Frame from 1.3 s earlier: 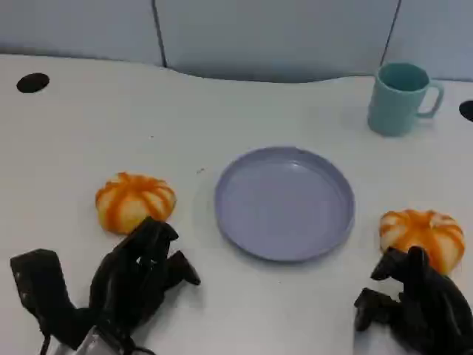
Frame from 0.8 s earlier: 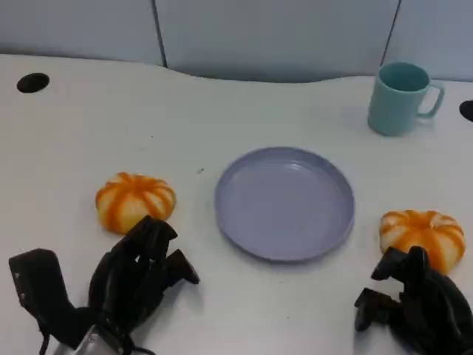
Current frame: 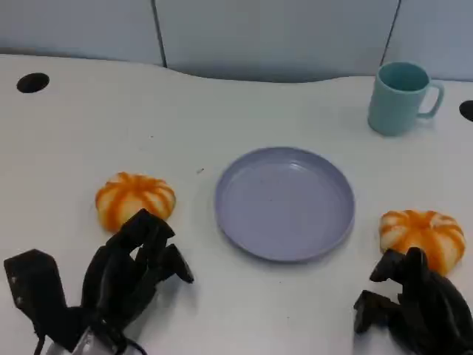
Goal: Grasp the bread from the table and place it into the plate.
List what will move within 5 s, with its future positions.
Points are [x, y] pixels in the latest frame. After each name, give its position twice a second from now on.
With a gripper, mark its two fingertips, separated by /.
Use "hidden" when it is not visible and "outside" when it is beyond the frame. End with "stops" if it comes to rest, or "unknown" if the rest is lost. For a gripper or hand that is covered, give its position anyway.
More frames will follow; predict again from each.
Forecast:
orange striped bread roll: [135, 203] [135, 203] [135, 203] [135, 203] [135, 203] [137, 204] [139, 206] [144, 203] [180, 159] [235, 153] [275, 171]
left gripper: [191, 281]/[172, 235] [178, 269]/[178, 201] [161, 256]/[179, 171] [137, 241]/[163, 164] [134, 234]/[160, 180] [135, 232]/[160, 188] [139, 231]/[160, 193] [145, 226]/[161, 194] [187, 187]/[195, 150] [240, 183]/[249, 144] [272, 201]/[289, 163]
right gripper: [358, 331]/[372, 279] [354, 331]/[367, 278] [351, 331]/[364, 278] [352, 332]/[365, 278] [354, 333]/[367, 280] [356, 337]/[370, 284] [360, 343]/[374, 289] [360, 345]/[375, 291] [358, 337]/[371, 284] [357, 335]/[370, 281] [359, 338]/[372, 285]

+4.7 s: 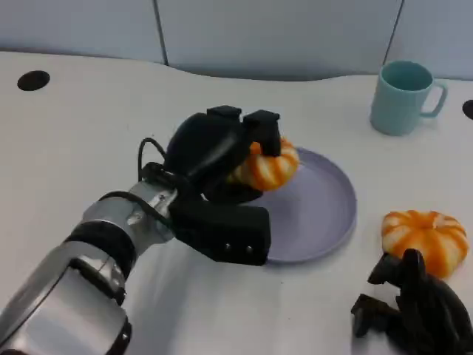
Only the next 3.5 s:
orange striped bread roll: [261, 163] [284, 177] [284, 192] [283, 207] [283, 217] stops
left gripper: [262, 193]/[273, 154] [279, 206]/[299, 169] [286, 199]/[299, 150] [294, 191]/[300, 130] [275, 180]/[269, 123] [233, 191]/[212, 151] [212, 248]/[190, 204] [195, 294]/[172, 246]

